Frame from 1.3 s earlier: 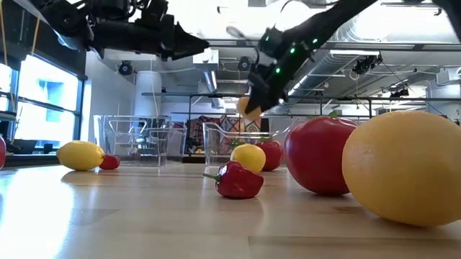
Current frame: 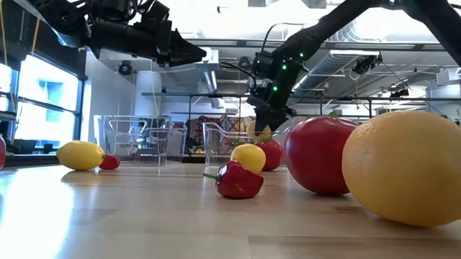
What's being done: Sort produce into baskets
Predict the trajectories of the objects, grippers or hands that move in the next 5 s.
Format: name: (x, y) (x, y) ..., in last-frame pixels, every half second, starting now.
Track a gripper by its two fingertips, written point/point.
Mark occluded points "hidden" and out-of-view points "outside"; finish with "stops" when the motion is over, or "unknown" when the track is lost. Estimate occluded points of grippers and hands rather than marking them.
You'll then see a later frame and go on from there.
yellow lemon: (259, 131) (259, 136) (259, 140) (258, 145) (258, 148) (257, 151) stops
robot's left gripper: (203, 59)/(207, 55) (203, 59)/(207, 55) (203, 59)/(207, 56) (203, 59)/(207, 56) (203, 60)/(207, 56) (201, 65)/(205, 64) (200, 67)/(205, 66) stops
robot's right gripper: (257, 135)/(266, 135) (259, 140)/(262, 137) (261, 150)/(261, 147) (263, 155)/(262, 152) (263, 161)/(261, 156) (254, 133)/(253, 131) (245, 108)/(245, 108) (269, 95)/(269, 95) (286, 113)/(286, 113) (276, 125)/(281, 129) (258, 138)/(269, 141)

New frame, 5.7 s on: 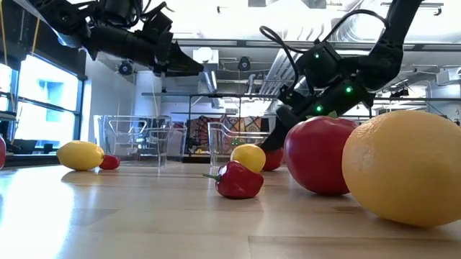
red tomato: (267, 155) (257, 122) (192, 88) (152, 114) (154, 130) (155, 147) stops
robot's left gripper: (199, 73)/(204, 70) (184, 53)/(187, 51) (159, 42)/(161, 40) (142, 37)/(143, 36) (139, 35)/(140, 34) (139, 36)/(140, 35) (141, 36)/(141, 35) (142, 38)/(142, 37) (142, 37)/(142, 36) (151, 51)/(151, 50) (153, 42)/(152, 41)
robot's right gripper: (261, 152)/(270, 153) (250, 115)/(257, 119) (182, 78)/(193, 85) (143, 107)/(157, 109) (146, 125)/(160, 127) (144, 126)/(163, 128) (159, 99)/(172, 99) (162, 95)/(162, 95) (240, 103)/(240, 103) (257, 128)/(257, 128) (233, 150)/(243, 150)

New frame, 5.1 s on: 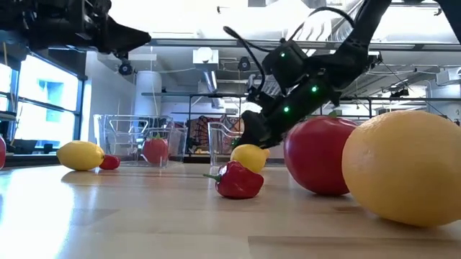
red tomato: (326, 155) (326, 155) (326, 155) (326, 155) (302, 156) (280, 155) (280, 155) (256, 136) (194, 106) (155, 108) (154, 132)
robot's left gripper: (151, 39)/(150, 37) (150, 39)/(148, 37) (154, 41)/(151, 39) (156, 42)/(153, 39) (161, 52)/(159, 50) (160, 56)/(158, 53) (159, 55)/(156, 53) (160, 52)/(158, 50) (146, 31)/(146, 31) (136, 22)/(136, 22) (136, 27)/(136, 27)
robot's right gripper: (232, 154)/(243, 153) (254, 129)/(258, 131) (307, 125)/(293, 140) (336, 93)/(316, 122) (337, 131)/(316, 160) (289, 129)/(277, 149) (276, 139)/(262, 155) (262, 135)/(255, 144) (171, 83)/(182, 89) (142, 105)/(155, 109) (144, 119)/(159, 123)

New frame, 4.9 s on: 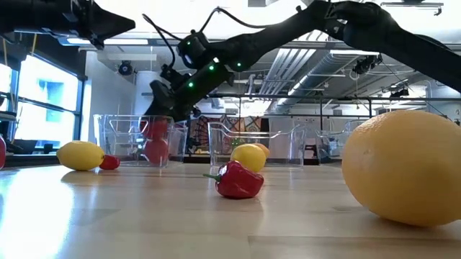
red tomato: (154, 127) (155, 149) (145, 150) (157, 151) stops
robot's left gripper: (136, 26)/(136, 26) (136, 30)/(136, 29) (136, 30)/(136, 29) (136, 36)/(136, 36) (135, 44)/(135, 44) (143, 61)/(143, 61) (154, 53)/(154, 53) (150, 46)/(150, 46) (149, 53)/(149, 53) (149, 53)/(149, 53) (152, 56)/(152, 56)
robot's right gripper: (144, 119)/(158, 123) (143, 122)/(159, 126) (149, 116)/(161, 117) (150, 99)/(150, 99) (155, 97)/(155, 97) (209, 88)/(209, 88) (315, 105)/(315, 105) outside outside outside (373, 111)/(374, 110)

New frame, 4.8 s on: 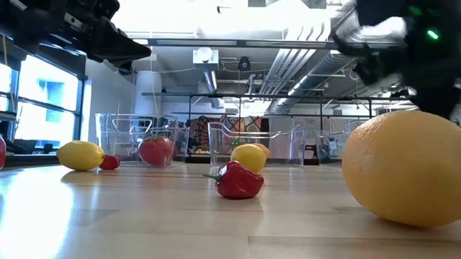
yellow lemon: (409, 168) (409, 168) (409, 168) (409, 168) (409, 168) (409, 168) (409, 168) (409, 168) (409, 168) (409, 168) (351, 161)
robot's left gripper: (150, 53)/(150, 53) (152, 56)/(152, 56) (151, 58)/(151, 58) (151, 58)/(151, 58) (150, 62)/(150, 62) (150, 62)/(150, 62) (149, 65)/(149, 65) (149, 65)/(149, 65) (149, 65)/(149, 65) (146, 69)/(146, 69) (146, 71)/(146, 70)
robot's right gripper: (433, 145)/(433, 145) (350, 101)/(350, 100) (344, 139)/(344, 139) (354, 151)/(355, 150) (343, 137)/(350, 133) (325, 115)/(333, 112) (323, 84)/(315, 89) (365, 73)/(333, 84) (340, 21)/(311, 44) (377, 43)/(326, 68) (431, 120)/(338, 115)

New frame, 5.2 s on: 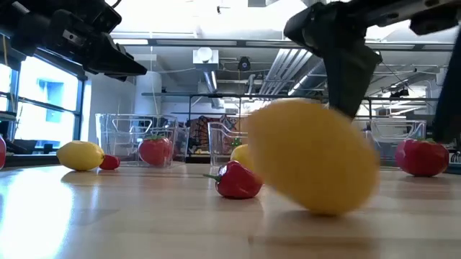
yellow lemon: (312, 157) (204, 165) (213, 162) (215, 163) (219, 164) (242, 163) (241, 90) (237, 98) (233, 123) (231, 141) (231, 147)
robot's left gripper: (145, 72)/(145, 72) (145, 72)/(145, 72) (145, 72)/(145, 72) (141, 78)/(141, 78) (138, 82)/(138, 82) (133, 79)/(133, 79) (141, 65)/(141, 65) (148, 67)/(148, 67) stops
robot's right gripper: (446, 141)/(345, 132) (334, 121)/(303, 124) (270, 80)/(273, 100) outside/(214, 51) (167, 137)/(243, 150) (211, 173)/(247, 172) (235, 72)/(245, 74) (233, 105)/(242, 105) (225, 122)/(237, 125) (224, 141)/(237, 144) (221, 144)/(238, 147)

